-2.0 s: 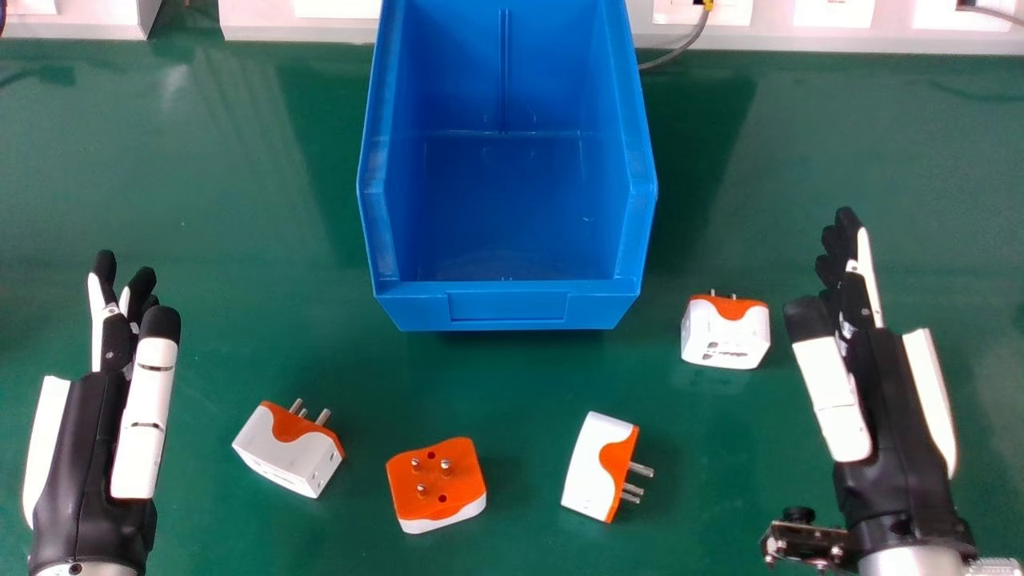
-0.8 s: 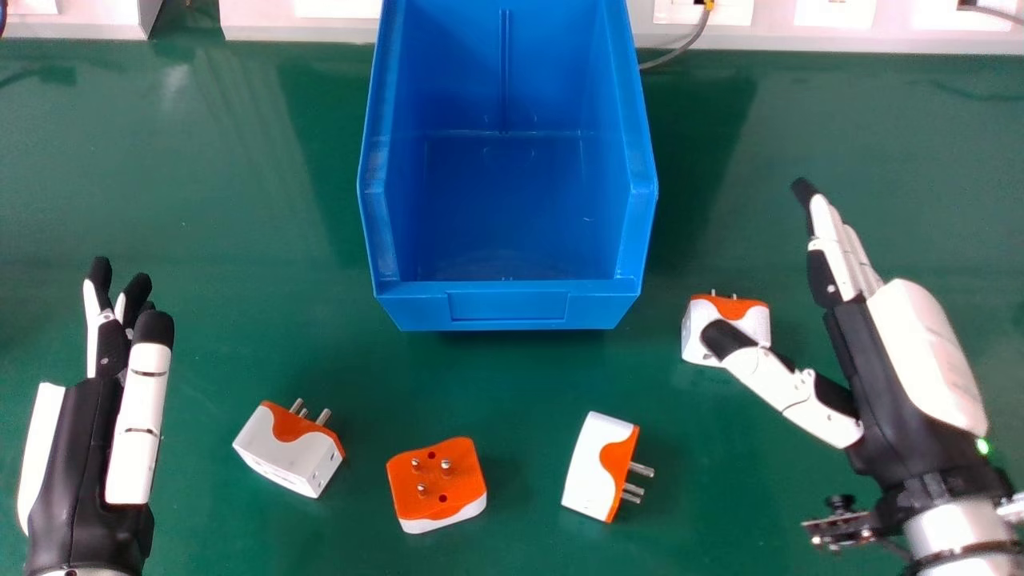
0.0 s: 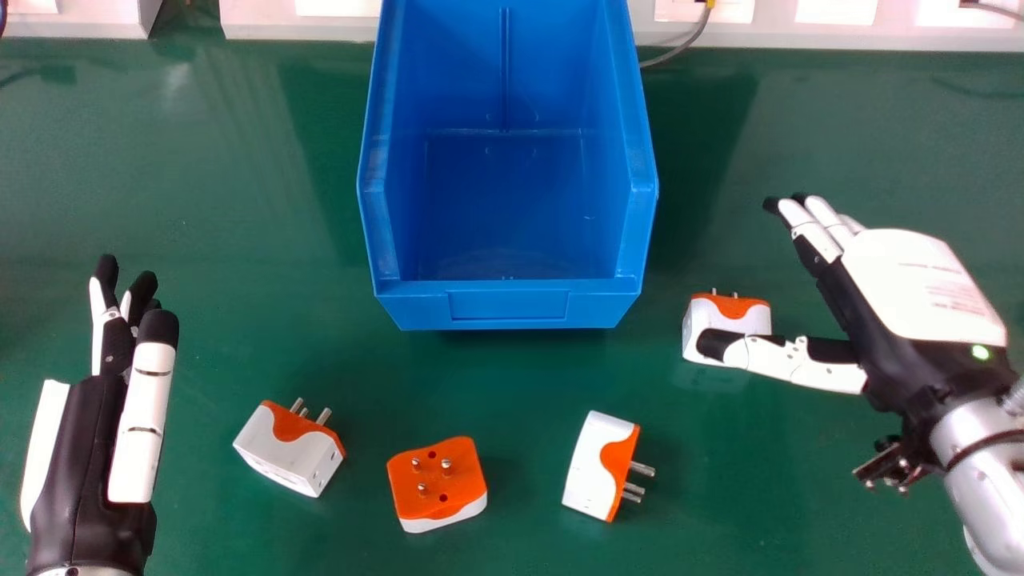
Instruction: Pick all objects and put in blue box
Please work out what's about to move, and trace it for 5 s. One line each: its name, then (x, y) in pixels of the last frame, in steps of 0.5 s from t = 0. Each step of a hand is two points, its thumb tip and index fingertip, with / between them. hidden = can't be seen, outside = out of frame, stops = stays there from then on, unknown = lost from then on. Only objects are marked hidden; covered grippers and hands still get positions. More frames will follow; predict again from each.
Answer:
white and orange plug adapter: (725, 331) (725, 331) (726, 325) (726, 317) (720, 310) (728, 315) (726, 316) (725, 317) (743, 353) (738, 377) (736, 381)
left robot hand: (160, 317)/(107, 261) (163, 317)/(109, 258) (162, 313)/(107, 254) (162, 312)/(107, 253) (162, 306)/(104, 246) (166, 304)/(107, 246) (164, 302)/(106, 245) (161, 301)/(103, 246) (152, 298)/(95, 244) stops
right robot hand: (706, 341)/(770, 203) (699, 373)/(746, 256) (698, 391)/(734, 277) (699, 381)/(730, 267) (696, 360)/(723, 262) (702, 362)/(754, 288) (699, 360)/(758, 292) (698, 359)/(762, 294) (701, 370)/(781, 332) (713, 359)/(783, 341) (718, 361)/(783, 310)

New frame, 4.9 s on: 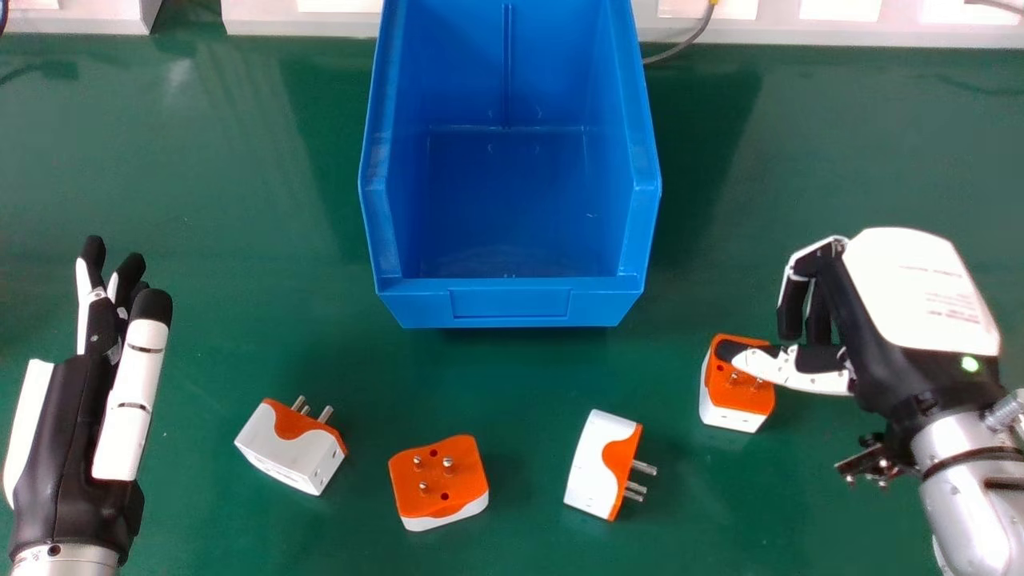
white and orange plug adapter: (736, 381) (736, 381) (736, 381) (736, 381) (736, 378) (733, 355) (741, 349) (731, 362) (637, 329) (519, 243) (480, 164)
right robot hand: (722, 349)/(787, 331) (706, 408)/(766, 226) (701, 414)/(762, 210) (708, 434)/(745, 250) (710, 435)/(735, 286) (710, 405)/(738, 307) (709, 394)/(750, 309) (698, 410)/(742, 322) (613, 401)/(632, 268) (503, 321)/(505, 179) (471, 235)/(469, 107)

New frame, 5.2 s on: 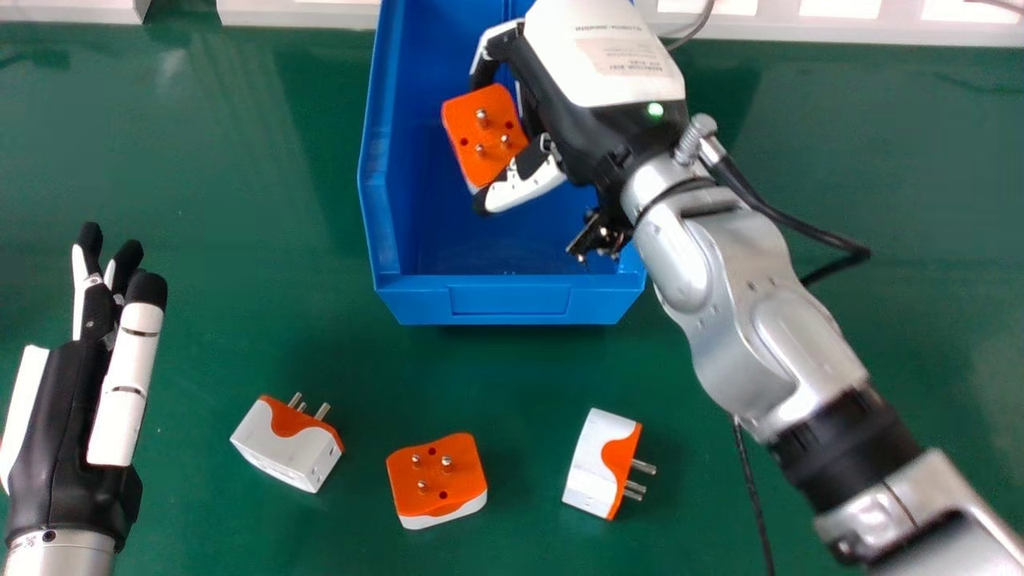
white and orange plug adapter: (486, 138) (499, 153) (485, 168) (470, 170) stops
white and orange plug adapter: (603, 466) (603, 466) (603, 466) (603, 466) (603, 466) (603, 466) (603, 466) (603, 466) (602, 464) (598, 452) (594, 426)
left robot hand: (147, 282)/(90, 229) (149, 280)/(90, 225) (153, 276)/(93, 221) (153, 278)/(93, 224) (150, 288)/(90, 236) (147, 298)/(87, 247) (146, 300)/(84, 249) (145, 292)/(82, 241) (143, 291)/(81, 241) (144, 287)/(79, 236) (146, 280)/(80, 229)
right robot hand: (480, 202)/(480, 85) (496, 215)/(499, 105) (464, 216)/(478, 72) (442, 249)/(469, 52) (490, 374)/(511, 181) (539, 499)/(553, 310) (569, 563)/(581, 387) (570, 542)/(590, 384) (568, 531)/(591, 380) (569, 515)/(586, 376) (576, 493)/(584, 376)

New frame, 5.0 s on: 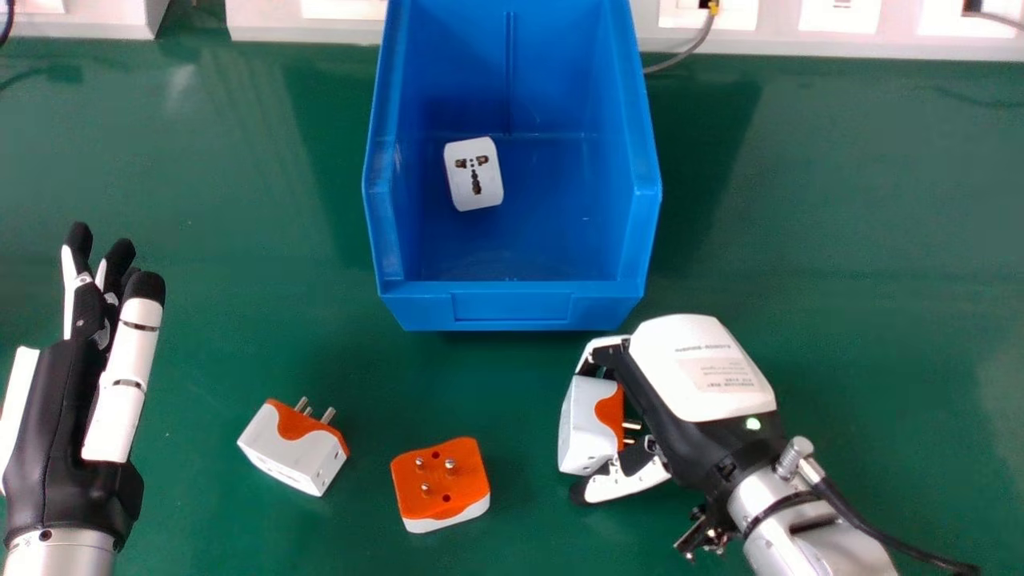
white and orange plug adapter: (467, 171) (467, 171) (467, 171) (467, 171) (467, 171) hidden hidden hidden (462, 245) stops
white and orange plug adapter: (594, 426) (606, 471) (545, 348) (507, 198) (501, 141) (489, 146) (472, 157) (465, 153) (463, 140) stops
left robot hand: (146, 280)/(80, 229) (143, 277)/(82, 230) (146, 272)/(87, 223) (145, 273)/(88, 225) (146, 275)/(85, 224) (149, 277)/(88, 223) (156, 279)/(96, 225) (159, 278)/(100, 224) (160, 275)/(100, 222) (156, 280)/(95, 227) (149, 291)/(85, 236)
right robot hand: (576, 493)/(584, 376) (593, 542)/(598, 415) (528, 432)/(530, 282) (495, 279)/(490, 133) (499, 211)/(486, 84) (488, 210)/(479, 93) (466, 218)/(469, 107) (437, 214)/(451, 83) (403, 202)/(427, 34) (410, 319)/(421, 129) (444, 524)/(426, 320)

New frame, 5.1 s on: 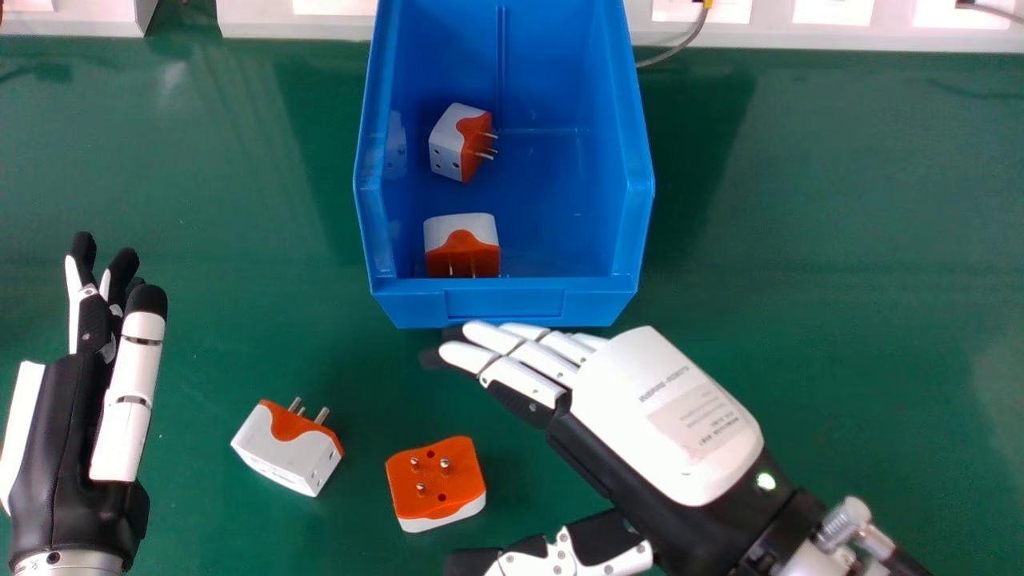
white and orange plug adapter: (437, 483) (437, 483) (437, 483) (437, 483) (437, 483) (435, 449) (435, 400) (468, 234) (490, 108) (466, 136) (465, 143)
left robot hand: (147, 293)/(83, 238) (143, 282)/(81, 230) (139, 273)/(80, 222) (139, 273)/(81, 222) (139, 272)/(82, 221) (144, 268)/(87, 217) (147, 262)/(93, 210) stops
right robot hand: (451, 565)/(427, 358) (447, 565)/(416, 402) (443, 561)/(409, 436) (443, 544)/(422, 434) (443, 526)/(435, 432) (439, 497)/(449, 397) (442, 451)/(454, 342) (474, 283)/(487, 178) (498, 153)/(505, 53) (490, 173)/(466, 81) (484, 177)/(459, 88)

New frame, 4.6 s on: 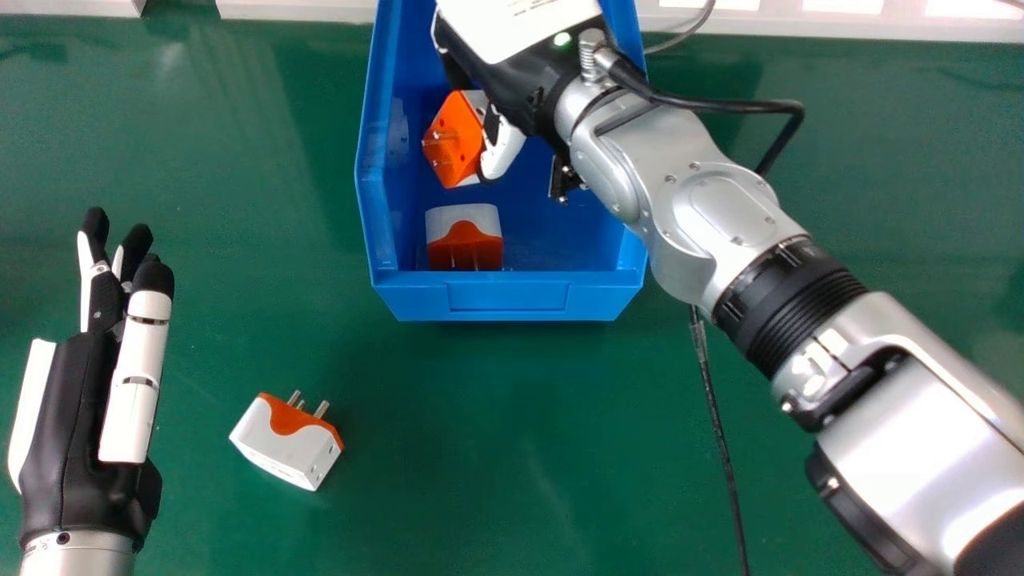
white and orange plug adapter: (462, 141) (462, 141) (470, 123) stops
white and orange plug adapter: (462, 138) (466, 144) (477, 170) (490, 173) (487, 179) stops
left robot hand: (154, 270)/(96, 213) (154, 264)/(99, 210) (155, 259)/(101, 205) (157, 262)/(106, 211) (151, 264)/(101, 211) (139, 265)/(89, 215) (130, 265)/(78, 216) (133, 266)/(79, 215) (142, 270)/(85, 215) (150, 274)/(92, 216) (160, 276)/(98, 216)
right robot hand: (486, 174)/(459, 83) (483, 178)/(459, 90) (405, 168)/(400, 0) (400, 198)/(392, 0) (411, 414)/(379, 173) (402, 546)/(300, 320) (346, 558)/(211, 376) (322, 539)/(191, 389) (334, 528)/(201, 407) (346, 517)/(212, 425) (370, 476)/(224, 433)

